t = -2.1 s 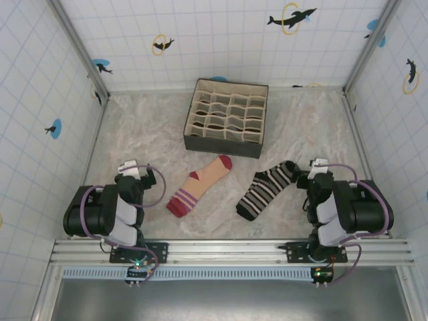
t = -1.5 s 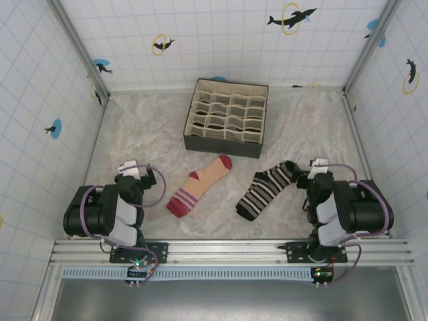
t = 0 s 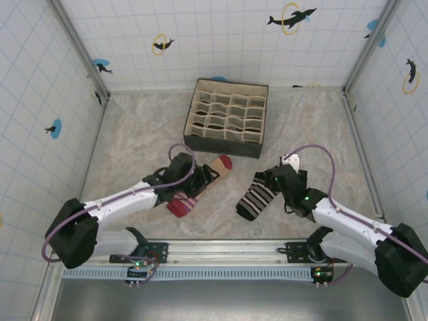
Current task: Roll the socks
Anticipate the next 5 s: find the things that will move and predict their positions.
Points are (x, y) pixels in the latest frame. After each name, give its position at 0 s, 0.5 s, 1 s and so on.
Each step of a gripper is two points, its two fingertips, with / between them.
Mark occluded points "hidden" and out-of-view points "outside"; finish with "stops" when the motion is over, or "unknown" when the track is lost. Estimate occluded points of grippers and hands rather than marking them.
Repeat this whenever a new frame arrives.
black and white striped sock: (267, 189) (267, 189) (267, 189) (267, 188) (265, 184) (264, 181) (265, 181) (266, 181) (267, 180) (268, 180) (272, 180)
robot's left gripper: (206, 186)/(218, 175) (226, 210)/(234, 202) (238, 215)/(245, 208) (240, 210)/(240, 210) (228, 198)/(228, 198) (236, 199)/(237, 199) (237, 201)/(237, 201) (238, 202)/(238, 202) (235, 202)/(239, 200) (224, 191)/(242, 180) (226, 188)/(238, 180)
robot's right gripper: (269, 170)/(294, 170) (272, 171)/(296, 173) (275, 170)/(299, 173) (272, 177)/(296, 176) (251, 202)/(269, 191) (242, 217)/(254, 203) (238, 210)/(250, 198) (239, 210)/(249, 200) (244, 203)/(245, 203) (246, 200)/(246, 200) (249, 198)/(250, 198)

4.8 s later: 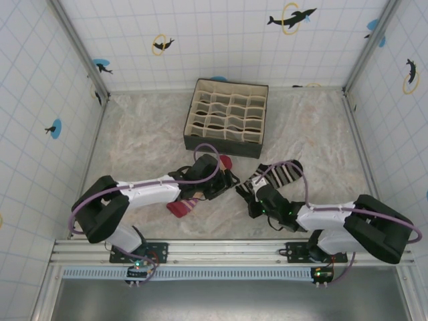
black and white striped sock: (270, 180) (276, 181) (279, 185) (282, 187) (284, 187) (284, 187) (285, 188) (280, 185) (261, 173) (262, 175) (263, 179)
robot's left gripper: (224, 190)/(238, 181) (228, 191)/(240, 185) (234, 188)/(244, 185) (238, 191)/(246, 190) (246, 194)/(253, 193) (247, 192)/(253, 190) (250, 189)/(254, 188) (248, 187)/(248, 186) (230, 181)/(231, 180) (229, 185)/(229, 185) (228, 189)/(229, 188)
robot's right gripper: (246, 198)/(247, 198) (251, 198)/(252, 198) (251, 198)/(251, 198) (254, 199)/(255, 199) (255, 197)/(255, 198) (254, 197)/(254, 197) (254, 197)/(255, 198) (251, 192)/(257, 197) (249, 191)/(264, 191) (238, 204)/(250, 192) (233, 199)/(243, 188)

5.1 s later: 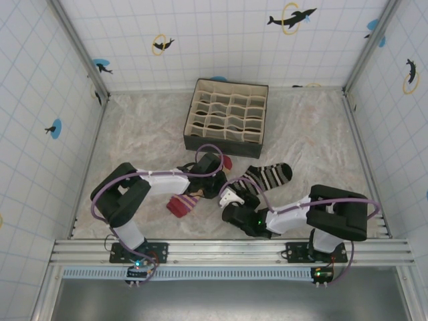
black and white striped sock: (263, 179) (262, 179) (264, 178) (268, 181) (276, 186) (279, 188) (282, 188) (284, 189) (284, 189) (273, 186) (273, 188)
robot's left gripper: (228, 189)/(228, 189) (224, 191)/(234, 184) (219, 186)/(232, 177) (218, 186)/(230, 178) (227, 188)/(238, 182) (241, 195)/(249, 191) (248, 191)/(253, 189) (251, 188)/(257, 186) (253, 187)/(253, 187) (248, 182)/(248, 182) (243, 186)/(244, 185)
robot's right gripper: (234, 198)/(243, 188) (238, 194)/(238, 193) (238, 193)/(239, 192) (244, 195)/(245, 195) (252, 197)/(252, 198) (255, 195)/(255, 196) (255, 195)/(256, 195) (256, 194)/(256, 195) (255, 194)/(256, 195) (254, 184)/(267, 189) (288, 182)/(306, 188)

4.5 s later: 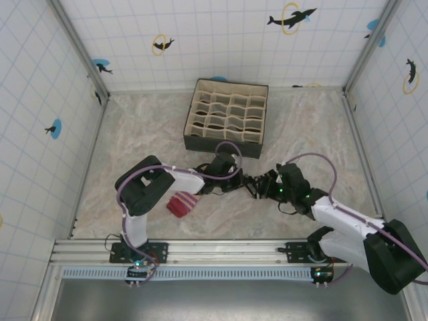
black and white striped sock: (273, 186) (273, 188) (273, 191) (264, 185) (256, 180) stops
robot's left gripper: (248, 182)/(248, 182) (243, 186)/(244, 185) (242, 187)/(242, 187) (234, 190)/(234, 190) (231, 192)/(231, 191) (230, 191)/(230, 191) (231, 190)/(231, 189) (232, 191)/(232, 190) (233, 191)/(234, 191) stops
robot's right gripper: (254, 184)/(266, 189) (288, 182)/(305, 188) (288, 186)/(299, 191) (282, 175)/(283, 175) (266, 162)/(269, 163) (254, 153)/(273, 152) (245, 200)/(262, 188) (246, 212)/(259, 197) (240, 208)/(252, 192) (236, 203)/(246, 190) (240, 199)/(241, 198)

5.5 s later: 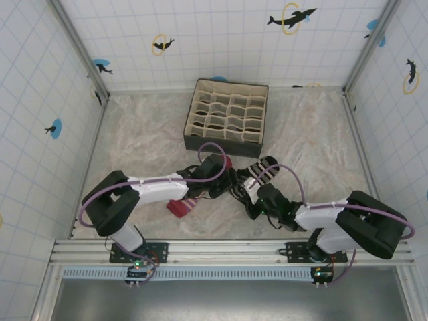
robot's left gripper: (227, 188)/(241, 179) (223, 193)/(233, 187) (225, 193)/(233, 188) (232, 190)/(238, 184) (238, 185)/(238, 185) (235, 186)/(236, 185) (234, 186)/(234, 186) (234, 186)/(235, 186) (234, 187)/(234, 186) (230, 188)/(240, 180) (225, 184)/(241, 172)
robot's right gripper: (241, 199)/(242, 198) (241, 196)/(242, 196) (242, 194)/(243, 194) (242, 192)/(243, 193) (243, 191)/(244, 192) (246, 187)/(254, 187) (239, 201)/(253, 187) (241, 203)/(252, 188) (238, 195)/(245, 186) (243, 191)/(245, 189) (245, 192)/(246, 191)

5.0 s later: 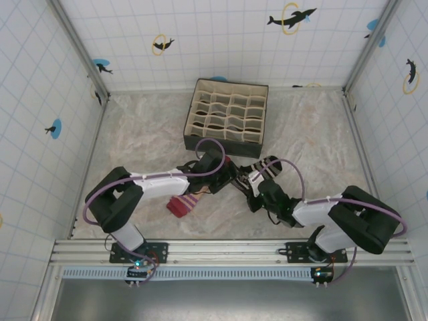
robot's left gripper: (225, 183)/(241, 172) (221, 189)/(235, 179) (229, 188)/(240, 181) (236, 186)/(245, 180) (240, 182)/(241, 180) (239, 181)/(240, 180) (238, 183)/(239, 182) (237, 185)/(238, 185) (237, 186)/(238, 185) (232, 188)/(239, 184) (226, 187)/(241, 179)
robot's right gripper: (245, 192)/(246, 191) (245, 190)/(247, 190) (248, 190)/(249, 191) (248, 190)/(249, 191) (248, 189)/(249, 190) (248, 187)/(258, 189) (244, 196)/(259, 185) (243, 196)/(256, 184) (242, 197)/(252, 186) stops

